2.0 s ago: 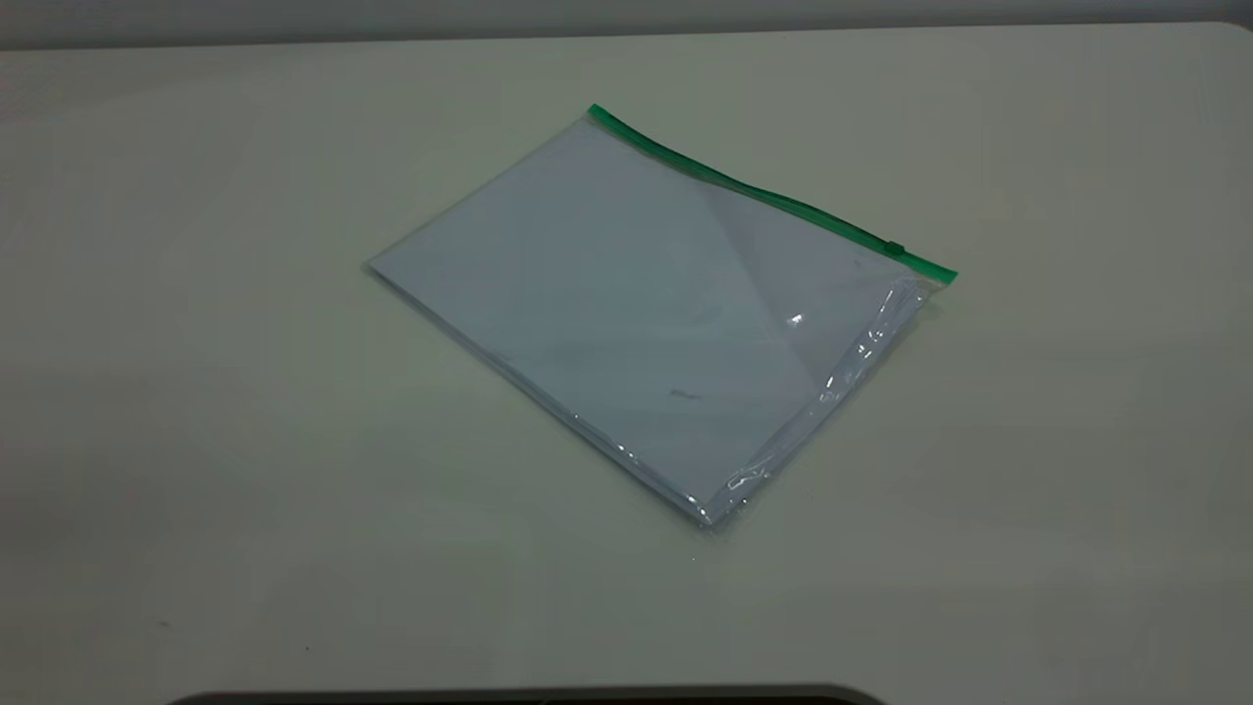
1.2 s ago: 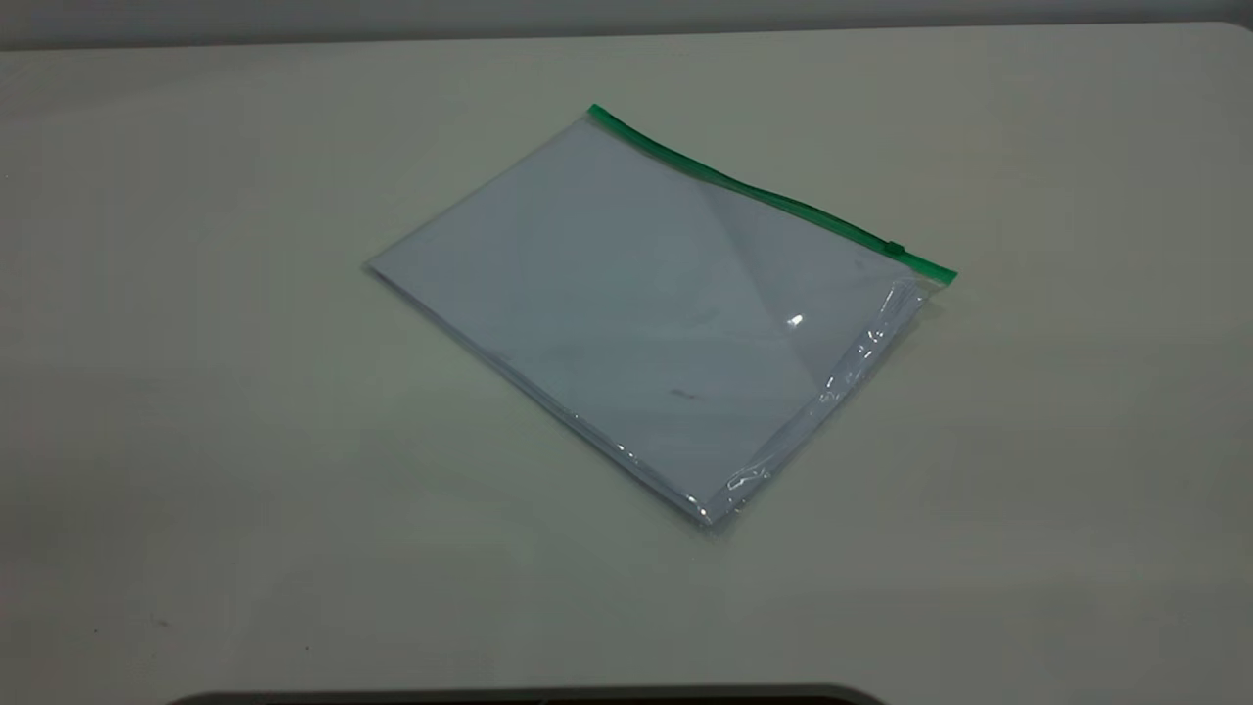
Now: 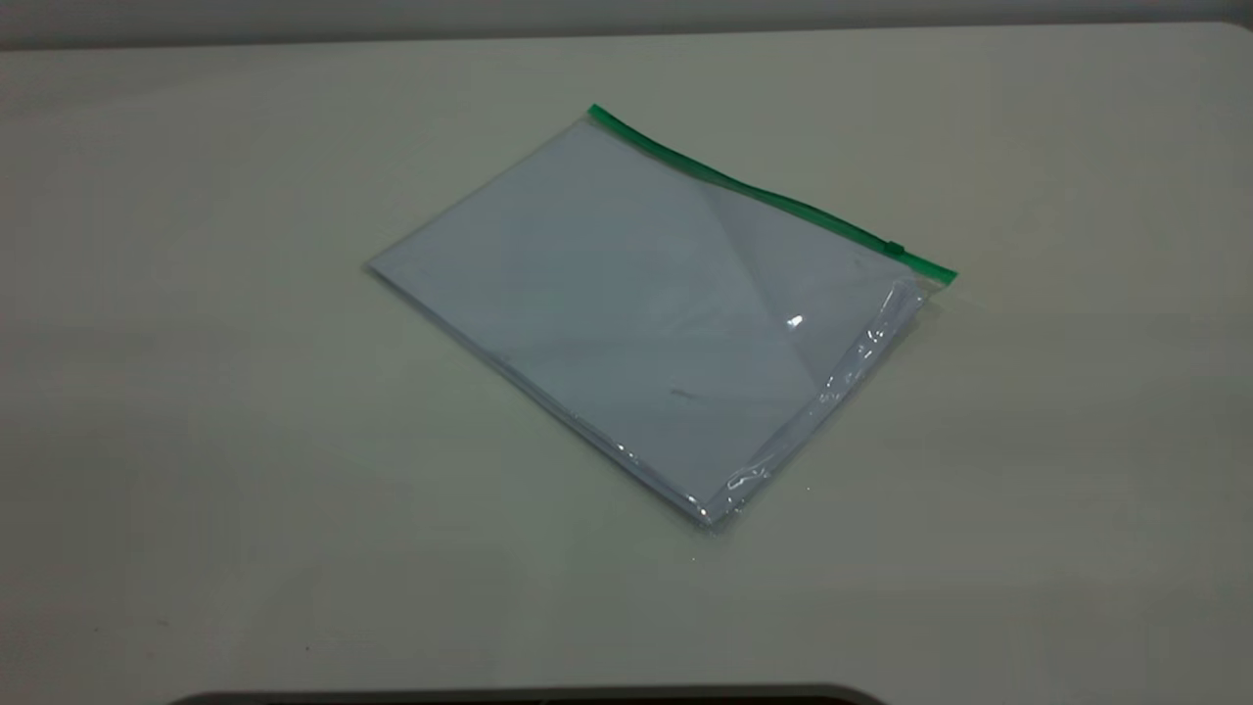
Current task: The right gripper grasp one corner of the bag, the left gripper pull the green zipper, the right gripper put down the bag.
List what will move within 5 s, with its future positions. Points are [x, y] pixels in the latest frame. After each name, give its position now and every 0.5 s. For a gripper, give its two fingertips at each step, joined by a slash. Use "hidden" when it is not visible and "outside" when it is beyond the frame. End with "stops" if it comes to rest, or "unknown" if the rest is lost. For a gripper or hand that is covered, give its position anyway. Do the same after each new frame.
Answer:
clear plastic bag with green zipper: [660, 305] [660, 305] [660, 305] [660, 305] [660, 305] [660, 305] [660, 305] [660, 305] [658, 302] [619, 302] [559, 313]
robot's left gripper: outside outside outside outside outside outside [358, 15]/[422, 17] [358, 7]/[422, 10] [358, 5]/[422, 9] outside/[464, 6] [557, 2]/[595, 31]
robot's right gripper: outside outside outside [1103, 199]/[1192, 208] [1038, 223]/[1106, 242] [986, 226]/[1033, 254] [954, 265]/[996, 289] [904, 280]/[944, 299] [849, 282]/[877, 291] [828, 242]/[830, 242] [710, 235]/[711, 235]

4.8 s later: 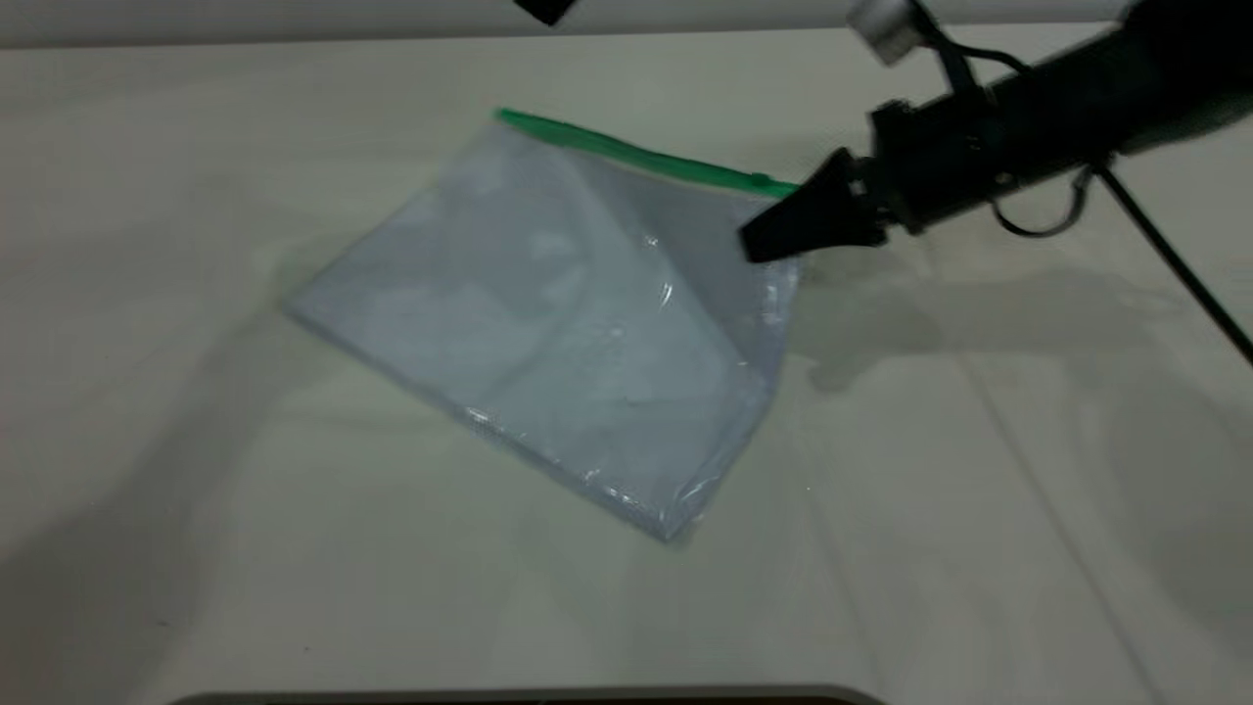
clear plastic bag with green zipper: [578, 311] [531, 316] [489, 321] [466, 328] [465, 325] [474, 318] [520, 305] [584, 288] [644, 273] [662, 283] [680, 293]
robot's left gripper: outside/[562, 10] [582, 64]/[600, 96] [623, 119]/[631, 158] [636, 127]/[643, 167] [639, 156]/[641, 175] [642, 162]/[642, 165] [619, 124]/[620, 127] [492, 127]/[493, 129] [394, 158]/[395, 160] [368, 164]/[372, 173] [314, 60]/[354, 84]
robot's right gripper: [758, 246]/[759, 246] [679, 202]/[680, 201] [646, 210]/[646, 209] [632, 210]/[633, 209] [633, 208]/[634, 207] [635, 202]/[636, 201] [705, 135]/[706, 135] [795, 100]/[796, 101] [821, 110]/[823, 110] [835, 106]/[852, 108] outside

